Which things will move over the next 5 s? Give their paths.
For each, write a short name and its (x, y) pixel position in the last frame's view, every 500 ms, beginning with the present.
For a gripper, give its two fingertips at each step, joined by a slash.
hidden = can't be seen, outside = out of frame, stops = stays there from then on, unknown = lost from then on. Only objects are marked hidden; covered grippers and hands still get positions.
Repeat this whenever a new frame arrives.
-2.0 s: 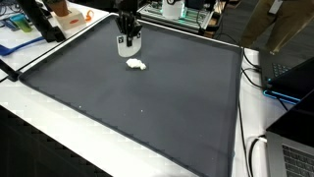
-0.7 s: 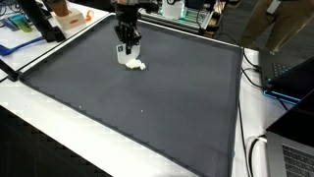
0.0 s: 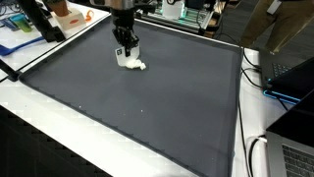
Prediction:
white dough lump: (136, 64) (136, 64) (136, 64) (138, 63) (141, 63) (137, 62) (132, 60) stops
white plastic scraper: (128, 55) (127, 55) (128, 55) (130, 53) (132, 52) (134, 49) (137, 46) (141, 38) (148, 27) (154, 15) (161, 8)
gripper: (126, 56)/(127, 56) (126, 56)/(126, 57) (126, 57)/(127, 58) (126, 58)/(127, 58) (130, 55)/(131, 56) (131, 42)/(132, 42) (126, 48)/(126, 48) (145, 33)/(146, 34) (159, 9)/(160, 10) (159, 8)/(160, 8) (158, 6)/(159, 6)

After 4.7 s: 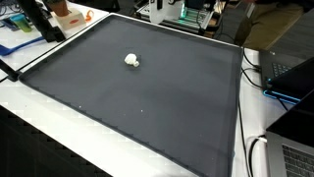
white plastic scraper: (158, 9) (163, 8) (169, 6) hidden hidden hidden hidden hidden hidden hidden hidden
gripper: (157, 9)/(158, 9) (162, 9)/(163, 9) (163, 4)/(171, 6) outside outside (125, 8)/(140, 13) (118, 16)/(133, 22) (118, 14)/(131, 21) (119, 14)/(131, 21) (120, 15)/(134, 22) (119, 20)/(133, 28)

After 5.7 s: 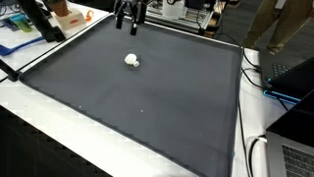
gripper: (119, 29)/(133, 36) (118, 45)/(131, 52) (118, 49)/(131, 56) (114, 49)/(126, 57) (115, 51)/(128, 59) (125, 50)/(138, 58) (126, 50)/(138, 58) (126, 48)/(139, 56) (121, 47)/(134, 55) (124, 44)/(135, 53) (117, 33)/(128, 42)

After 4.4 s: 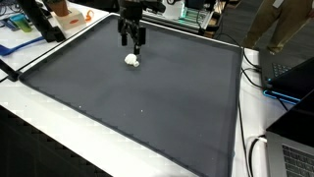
gripper: (124, 46)/(136, 54) (117, 34)/(128, 43) (118, 36)/(128, 45) (110, 35)/(119, 45) (114, 46)/(120, 55) (115, 48)/(117, 57) (118, 49)/(118, 59) (124, 49)/(122, 58) (126, 49)/(122, 58) (128, 45)/(127, 54) (143, 36)/(151, 43)

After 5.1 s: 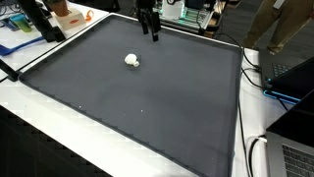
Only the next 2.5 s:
gripper: (146, 35)/(155, 41) (143, 31)/(155, 38) (132, 33)/(143, 41) (134, 25)/(147, 34) (136, 23)/(150, 32) (136, 23)/(150, 32)

